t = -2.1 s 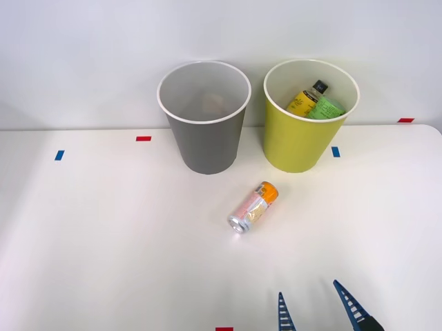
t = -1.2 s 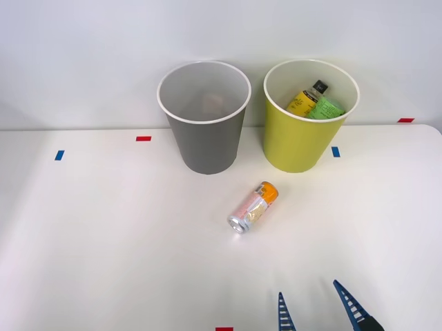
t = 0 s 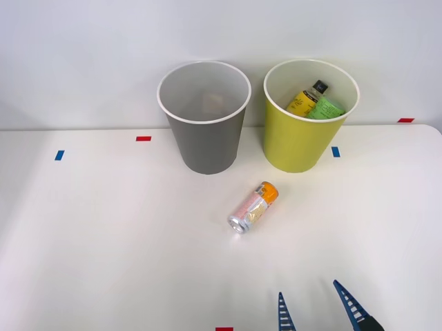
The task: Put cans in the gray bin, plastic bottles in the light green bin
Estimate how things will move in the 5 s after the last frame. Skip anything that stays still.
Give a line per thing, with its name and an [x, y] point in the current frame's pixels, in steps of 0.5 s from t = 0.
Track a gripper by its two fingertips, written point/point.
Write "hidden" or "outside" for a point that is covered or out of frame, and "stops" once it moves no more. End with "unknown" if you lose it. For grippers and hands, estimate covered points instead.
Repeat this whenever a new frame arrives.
robot's right gripper: [283, 295]/[334, 284] [283, 295]/[334, 284] [283, 295]/[334, 284] [283, 295]/[334, 284] [283, 296]/[334, 285] [290, 289]/[340, 280] [287, 262]/[334, 260] [286, 223]/[326, 234] [269, 200]/[307, 224] [255, 194]/[289, 222] [249, 188]/[280, 219]

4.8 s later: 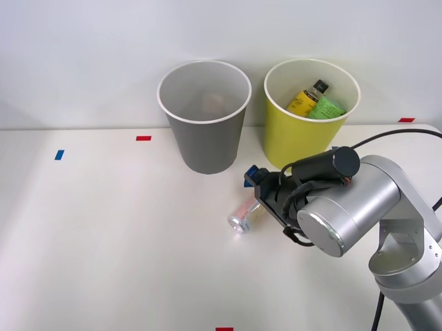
orange and pink drink can: [253, 208] [253, 208] [253, 208] [253, 208] [254, 207] [254, 207] [249, 206] [260, 212] [265, 192] [257, 155] [239, 107]
robot's right gripper: [248, 186]/[279, 218] [248, 189]/[278, 220] [247, 184]/[276, 214] [245, 185]/[273, 215] [246, 188]/[274, 217] [253, 192]/[273, 212] [258, 200]/[259, 201] [267, 205]/[268, 206] [259, 179]/[260, 179] [262, 149]/[263, 148] [234, 91]/[234, 91]

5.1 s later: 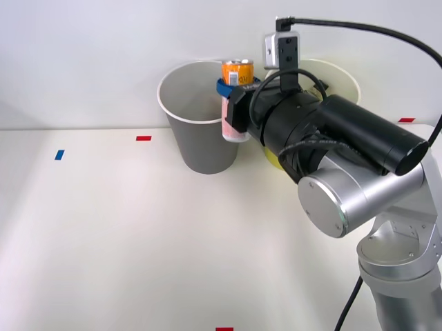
orange and pink drink can: [237, 101] [211, 61] [191, 41] [191, 42] [203, 98] [208, 122] [209, 129] hidden hidden hidden hidden
robot's right gripper: [230, 81]/[231, 81] [204, 32]/[205, 32] [184, 18]/[185, 18] [181, 24]/[187, 22] [167, 24]/[213, 13] [186, 8]/outside [232, 56]/[280, 35] [299, 152]/[342, 137] [333, 207]/[374, 207] [341, 229]/[383, 233] [339, 227]/[384, 231]

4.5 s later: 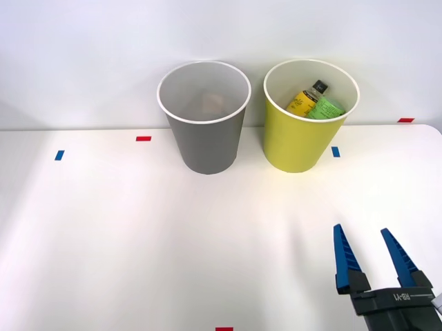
robot's right gripper: [341, 228]/[383, 232] [339, 226]/[385, 231] [334, 246]/[386, 245] [317, 302]/[372, 292] [306, 324]/[360, 313] stops

